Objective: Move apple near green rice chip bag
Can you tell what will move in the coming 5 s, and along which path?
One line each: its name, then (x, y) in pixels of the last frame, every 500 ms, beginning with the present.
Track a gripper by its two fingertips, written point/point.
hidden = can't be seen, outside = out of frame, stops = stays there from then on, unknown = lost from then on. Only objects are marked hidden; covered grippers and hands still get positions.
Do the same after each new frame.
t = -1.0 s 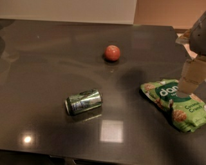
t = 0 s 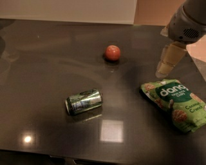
red apple: (112, 53) (112, 53) (112, 53) (112, 53) (112, 53) (112, 53) (112, 54) (115, 54) (124, 54) (136, 57) (144, 63)
robot gripper: (160, 76)/(160, 65) (145, 70)/(146, 60) (130, 65)/(132, 55) (117, 61)/(120, 51) (111, 61)/(114, 50) (108, 61)/(111, 50) (108, 59)/(111, 51) (112, 59)/(115, 51) (120, 59)/(122, 51) (131, 63)/(133, 54) (139, 68)/(141, 59)

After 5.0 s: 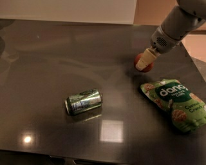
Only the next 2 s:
red apple: (144, 63) (145, 70) (146, 74) stops
robot gripper: (139, 68)/(141, 59) (140, 75)/(142, 66) (141, 80)/(143, 70) (140, 82)/(143, 71) (136, 84)/(142, 69)

